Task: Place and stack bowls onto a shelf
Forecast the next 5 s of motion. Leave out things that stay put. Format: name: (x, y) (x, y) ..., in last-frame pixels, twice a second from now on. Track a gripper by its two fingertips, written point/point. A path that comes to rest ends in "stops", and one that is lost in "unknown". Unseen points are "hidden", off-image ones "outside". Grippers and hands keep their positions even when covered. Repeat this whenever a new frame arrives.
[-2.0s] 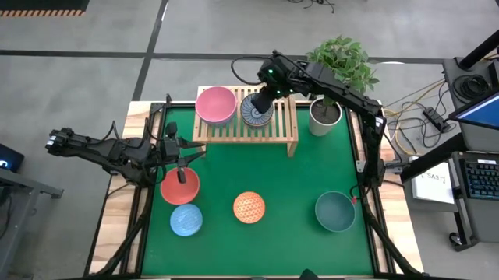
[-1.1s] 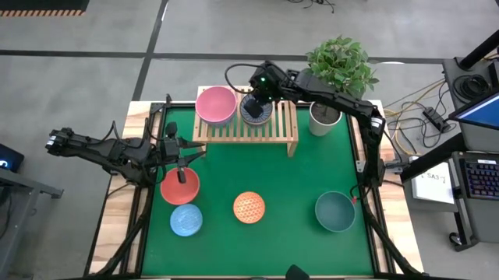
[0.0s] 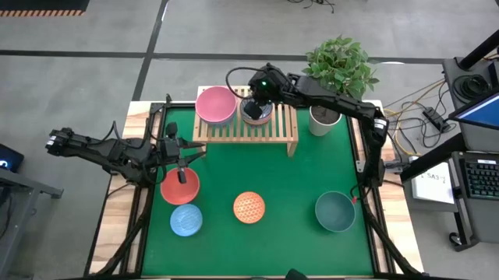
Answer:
red bowl: (180, 186) (180, 186) (180, 186) (180, 186) (180, 186) (180, 186) (180, 186) (181, 186) (192, 183) (202, 161) (207, 128)
robot's left gripper: (205, 145)/(206, 150) (205, 145)/(206, 151) (205, 145)/(206, 151) (207, 146)/(208, 152) (214, 157)/(216, 161) (193, 186)/(196, 189) (194, 188)/(201, 195) (198, 190)/(203, 194) (202, 193)/(202, 193) (220, 187)/(220, 187) (215, 121)/(215, 121)
robot's right gripper: (252, 93)/(252, 93) (245, 106)/(245, 106) (248, 109)/(248, 109) (257, 118)/(257, 118) (276, 160)/(276, 160) (283, 165)/(283, 165) stops

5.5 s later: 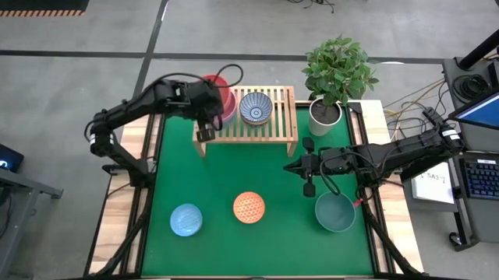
orange patterned bowl: (249, 208) (249, 208) (249, 208) (249, 208) (249, 208) (249, 208) (249, 208) (250, 208) (246, 166) (245, 135) (250, 121)
robot's left gripper: (215, 116)/(215, 116) (219, 119)/(219, 120) (214, 114)/(216, 121) (224, 155)/(224, 163) (223, 181)/(221, 189) (216, 177)/(214, 185) stops
robot's right gripper: (283, 168)/(283, 168) (283, 168)/(283, 168) (283, 169)/(283, 169) (274, 177)/(274, 177) (256, 181)/(256, 181) (248, 192)/(248, 186) (249, 195)/(249, 191) (250, 194)/(250, 194) (244, 166)/(244, 165) (257, 105)/(257, 105) (267, 94)/(267, 94)

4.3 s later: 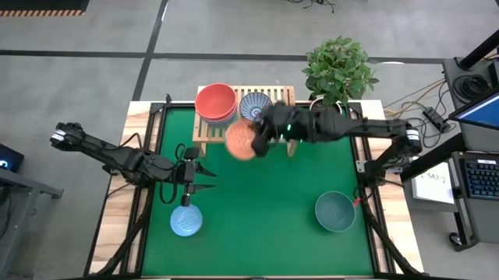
orange patterned bowl: (243, 140) (248, 127) (253, 113) (256, 105) stops
robot's right gripper: (249, 125)/(249, 125) (265, 94)/(265, 94) (267, 94)/(267, 94) (266, 95)/(268, 93) (261, 86)/(265, 83) (256, 89)/(256, 89) (254, 90)/(254, 90) (249, 110)/(249, 110) stops

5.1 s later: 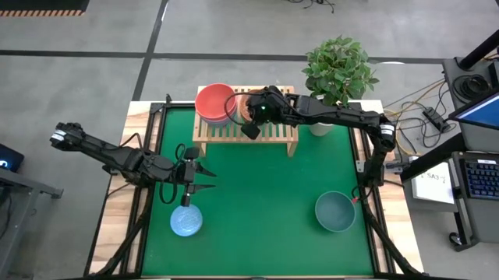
light blue bowl: (186, 220) (186, 220) (186, 220) (186, 220) (186, 220) (186, 220) (186, 220) (186, 220) (189, 218) (191, 216) (211, 203)
robot's left gripper: (216, 177)/(215, 185) (216, 177)/(215, 185) (216, 177)/(215, 185) (216, 178)/(215, 186) (216, 178)/(214, 186) (216, 174)/(215, 182) (218, 183)/(219, 189) (199, 214)/(200, 219) (192, 225)/(194, 235) (195, 232)/(196, 235) (209, 225)/(209, 225)
robot's right gripper: (248, 110)/(248, 110) (245, 88)/(245, 88) (246, 89)/(246, 89) (247, 86)/(247, 86) (248, 92)/(248, 92) (256, 107)/(256, 107) (274, 161)/(274, 161) (277, 172)/(277, 172) (277, 172)/(277, 172) (277, 172)/(277, 172) (281, 179)/(281, 179)

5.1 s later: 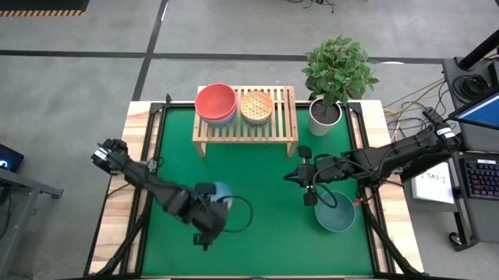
light blue bowl: (217, 198) (250, 136) (255, 100) stops
robot's left gripper: (216, 218)/(216, 218) (249, 154)/(249, 154) (256, 116)/(256, 117) (256, 115)/(256, 116) (255, 111)/(255, 119) (248, 117)/(249, 129) (242, 145)/(242, 152) (235, 137)/(236, 143) (235, 139)/(235, 145) stops
robot's right gripper: (283, 178)/(283, 178) (287, 184)/(287, 184) (289, 187)/(289, 187) (289, 186)/(289, 186) (289, 186)/(289, 186) (285, 186)/(285, 186) (277, 166)/(277, 166) (263, 126)/(263, 126) (257, 117)/(257, 117) (272, 108)/(272, 108) (266, 115)/(266, 115)

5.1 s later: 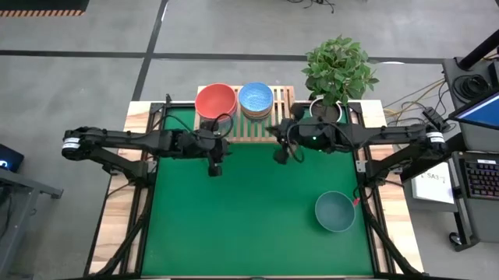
dark teal bowl: (335, 212) (335, 212) (335, 212) (335, 212) (335, 212) (322, 205) (262, 187) (233, 120) (228, 89) (223, 91) (216, 99)
robot's left gripper: (232, 145)/(233, 151) (226, 164)/(225, 170) (217, 180)/(215, 187) (213, 193)/(211, 200) (213, 191)/(211, 198) (208, 184)/(207, 191) (192, 165)/(191, 173) (187, 161)/(186, 169) stops
robot's right gripper: (266, 126)/(266, 126) (286, 179)/(286, 179) (308, 201)/(309, 200) (309, 215)/(317, 210) (312, 217)/(319, 211) (309, 217)/(309, 217) (262, 210)/(262, 210) (225, 147)/(225, 147) (224, 109)/(224, 109) (226, 106)/(226, 106) (222, 112)/(223, 106)

